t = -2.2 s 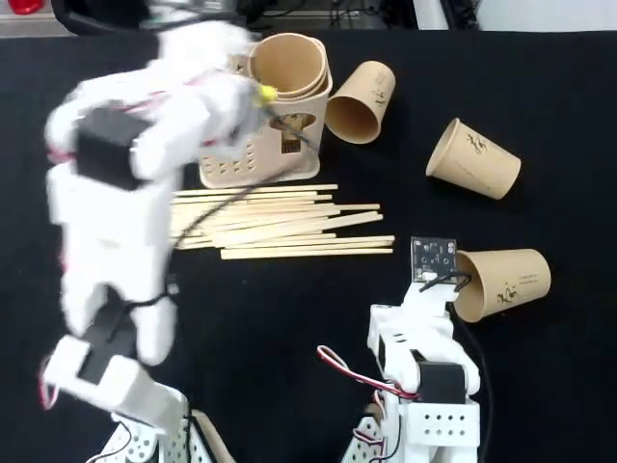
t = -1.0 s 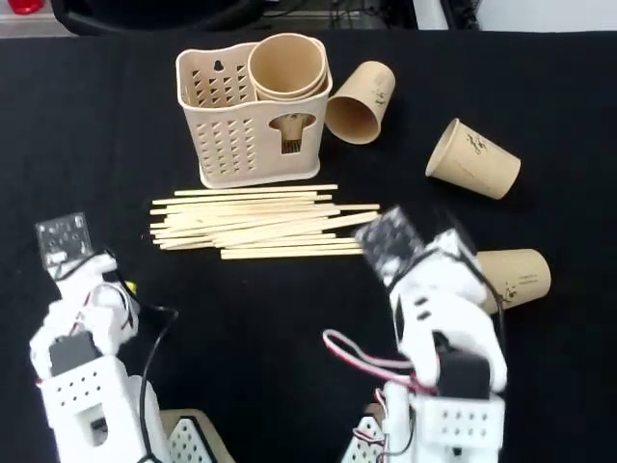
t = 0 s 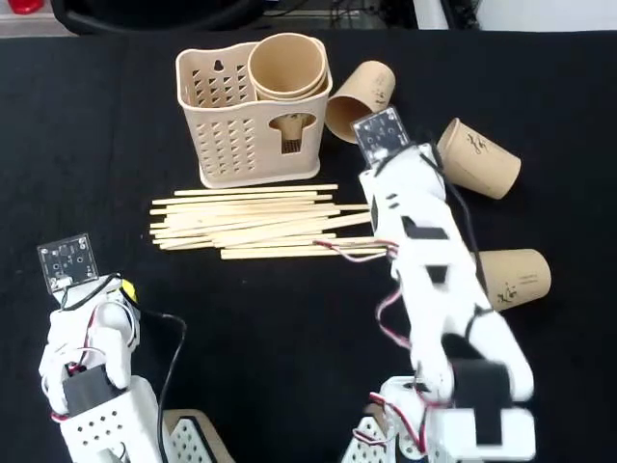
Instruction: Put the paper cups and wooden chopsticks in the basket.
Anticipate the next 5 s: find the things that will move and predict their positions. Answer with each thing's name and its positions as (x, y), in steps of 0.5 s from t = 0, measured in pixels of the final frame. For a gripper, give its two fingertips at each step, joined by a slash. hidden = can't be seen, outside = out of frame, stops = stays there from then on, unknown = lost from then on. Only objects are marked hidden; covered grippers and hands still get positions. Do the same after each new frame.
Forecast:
brown paper cup: (361, 102) (361, 102) (361, 102) (361, 102) (361, 102) (361, 103) (362, 107) (367, 106) (392, 86) (318, 102) (312, 76)
right gripper: (393, 150)/(424, 131) (378, 144)/(409, 128) (372, 129)/(403, 114) (374, 124)/(403, 110) (373, 125)/(392, 116) (373, 121)/(385, 116) (377, 121)/(388, 115) (387, 114)/(398, 108) (422, 81)/(434, 73) (345, 83)/(357, 75) (339, 56)/(351, 48)

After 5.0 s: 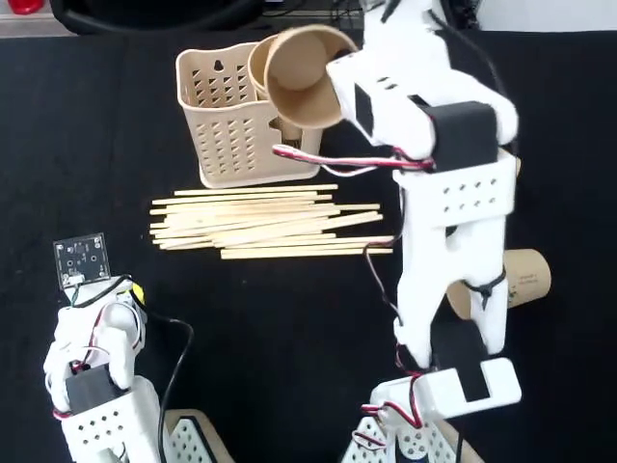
brown paper cup: (312, 76) (302, 64) (295, 61) (293, 60) hidden hidden hidden hidden hidden (282, 73) (282, 73)
right gripper: (339, 56)/(351, 48) (330, 47)/(341, 40) (324, 45)/(335, 38) (302, 39)/(319, 28) (283, 40)/(302, 27) (276, 44)/(292, 31) (279, 47)/(292, 35) (324, 52)/(336, 37) (369, 58)/(380, 39) (420, 78)/(431, 57) (494, 159)/(515, 140)

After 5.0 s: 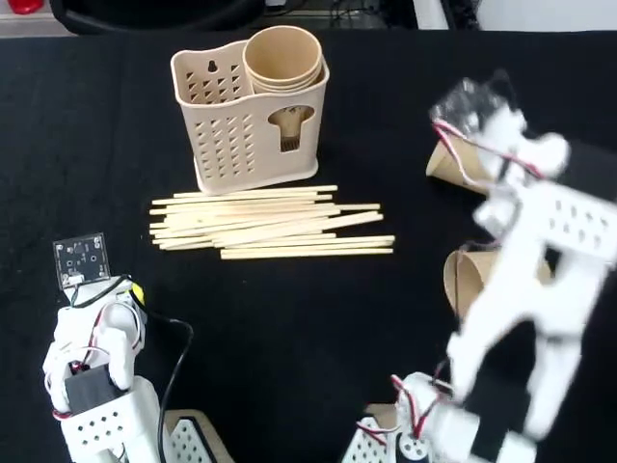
brown paper cup: (496, 283) (496, 283) (499, 272) (498, 267) (498, 269) (501, 271) (502, 270) (501, 271) (496, 268) (476, 255) (388, 143)
right gripper: (494, 159)/(515, 140) (478, 287)/(517, 273) (476, 297)/(515, 281) (476, 304)/(511, 293) (475, 298)/(506, 290) (474, 281)/(514, 264) (477, 275)/(526, 254) (478, 274)/(516, 258) (482, 270)/(502, 261) (494, 265)/(507, 258) (423, 135)/(442, 129)

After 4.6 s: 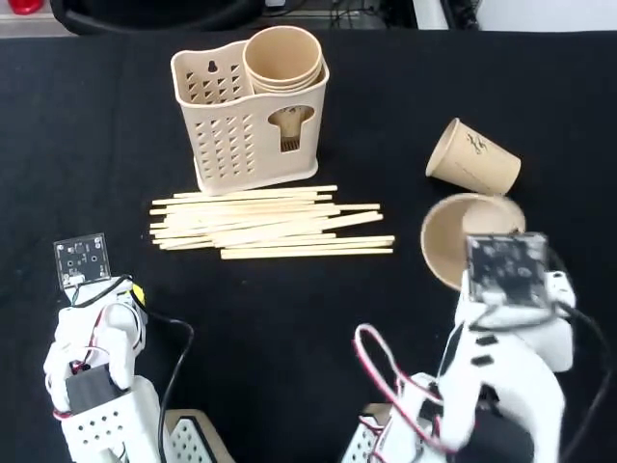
brown paper cup: (472, 243) (367, 118) (327, 80) (286, 41) (284, 34) (284, 45) (281, 57) (281, 64) stops
right gripper: (496, 258)/(511, 251) (405, 104)/(424, 98) (360, 66)/(377, 59) (316, 27)/(330, 20) (314, 20)/(326, 13) (316, 26)/(334, 14) (359, 58)/(379, 45) (433, 108)/(453, 97) (456, 133)/(475, 126) (450, 126)/(469, 120) (476, 127)/(494, 123)

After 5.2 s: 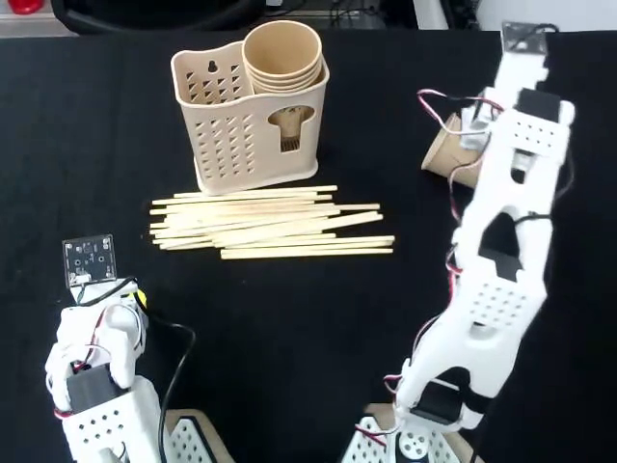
brown paper cup: (467, 155) (467, 155) (469, 156) hidden hidden (529, 187) (529, 187) (529, 187) (509, 173) (488, 159) (427, 100)
right gripper: (490, 129)/(507, 125) (461, 125)/(478, 121) (429, 118)/(446, 113) (467, 151)/(484, 147) (507, 179)/(526, 174) (553, 186)/(580, 174) (523, 205)/(577, 183) (517, 195)/(569, 176) (515, 173)/(551, 160) (513, 151)/(533, 144) (457, 85)/(472, 79)

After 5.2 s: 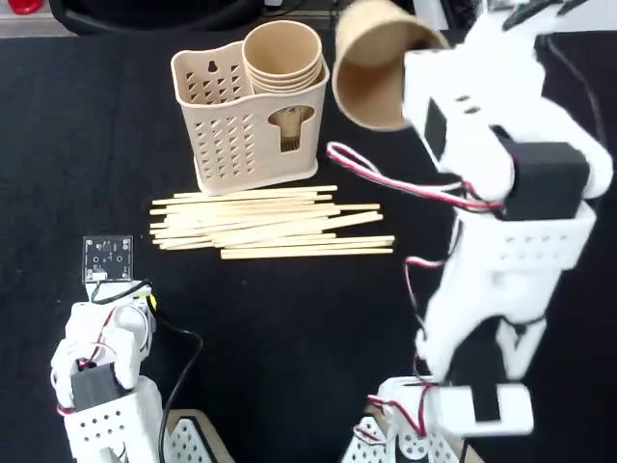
brown paper cup: (392, 64) (288, 55) (292, 53) (288, 34) (287, 37) hidden hidden (281, 60) stops
right gripper: (420, 47)/(436, 40) (313, 35)/(326, 27) (316, 37)/(329, 29) (307, 29)/(322, 18) (279, 23)/(303, 10) (276, 51)/(293, 39) (343, 111)/(360, 97) (411, 171)/(426, 156) (460, 283)/(475, 273) (409, 276)/(424, 269) (405, 282)/(420, 275)

